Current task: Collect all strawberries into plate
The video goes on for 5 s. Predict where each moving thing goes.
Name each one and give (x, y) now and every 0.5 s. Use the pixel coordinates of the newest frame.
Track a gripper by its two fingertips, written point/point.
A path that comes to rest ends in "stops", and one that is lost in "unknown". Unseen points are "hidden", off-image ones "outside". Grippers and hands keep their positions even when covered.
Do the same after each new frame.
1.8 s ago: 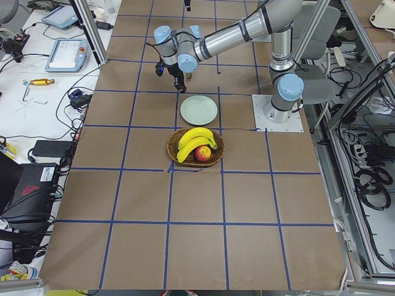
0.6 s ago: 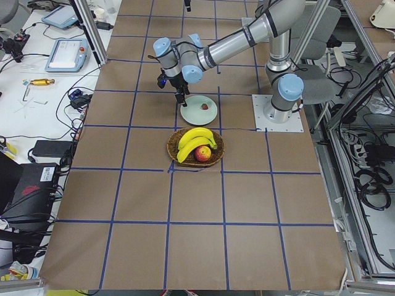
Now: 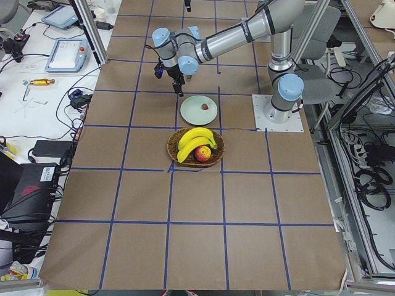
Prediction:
red strawberry: (189, 76) (189, 76) (189, 76) (189, 76) hidden hidden hidden hidden (186, 75) (187, 89) (192, 94)
robot's left gripper: (182, 96)/(184, 85) (184, 88)/(185, 77) (184, 82)/(183, 72) (184, 79)/(182, 67) (188, 81)/(184, 70) (191, 83)/(187, 72) (193, 83)/(190, 74) (191, 81)/(190, 76) (187, 79)/(186, 75) (188, 94)/(189, 90) (193, 111)/(194, 106)

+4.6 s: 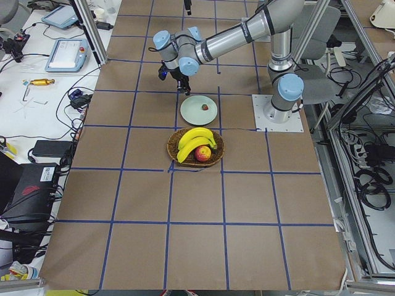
red strawberry: (187, 91) (192, 95) (198, 98) (202, 101) (204, 102) stops
robot's left gripper: (189, 96)/(189, 92) (193, 112)/(195, 106) (190, 110)/(194, 98) (186, 95)/(189, 83) (182, 83)/(184, 71) (183, 76)/(183, 64) (186, 75)/(186, 63) (188, 75)/(187, 65) (189, 74)/(189, 66) (189, 73)/(189, 69) (186, 71)/(186, 67)

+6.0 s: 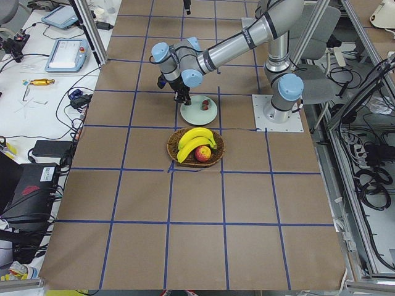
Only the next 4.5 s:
red strawberry: (186, 101) (194, 107) (202, 113) (206, 115) stops
robot's left gripper: (187, 104)/(189, 100) (192, 113)/(194, 109) (189, 113)/(195, 101) (179, 93)/(183, 82) (180, 71)/(183, 60) (187, 63)/(189, 51) (189, 60)/(190, 48) (189, 53)/(191, 42) (190, 50)/(192, 39) (191, 50)/(192, 39)
robot's right gripper: (189, 16)/(189, 7) (189, 16)/(189, 7) (189, 16)/(189, 7) (188, 15)/(188, 6) (186, 12)/(187, 4) (185, 8)/outside (185, 8)/outside (185, 9)/outside (183, 6)/outside (184, 4)/outside

